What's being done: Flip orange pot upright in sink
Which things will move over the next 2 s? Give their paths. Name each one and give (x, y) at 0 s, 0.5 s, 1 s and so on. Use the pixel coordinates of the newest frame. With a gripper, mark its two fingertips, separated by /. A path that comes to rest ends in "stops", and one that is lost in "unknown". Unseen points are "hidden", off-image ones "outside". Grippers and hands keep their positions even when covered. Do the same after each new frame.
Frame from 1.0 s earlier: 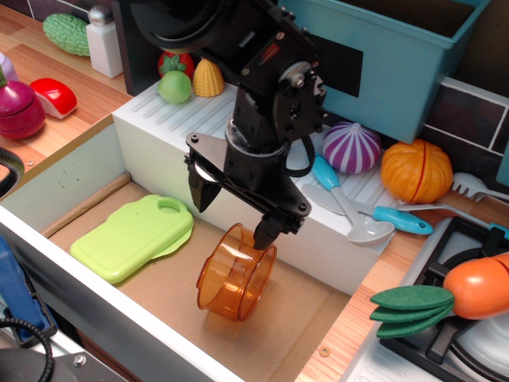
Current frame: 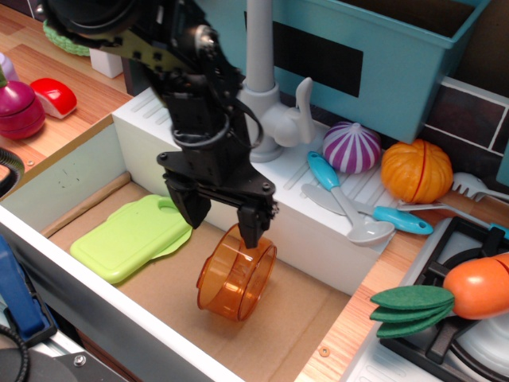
black robot gripper: (195, 228)/(251, 247) (199, 234)/(253, 244) (204, 247)/(258, 252) (217, 258)/(257, 262) (233, 262)/(253, 266)

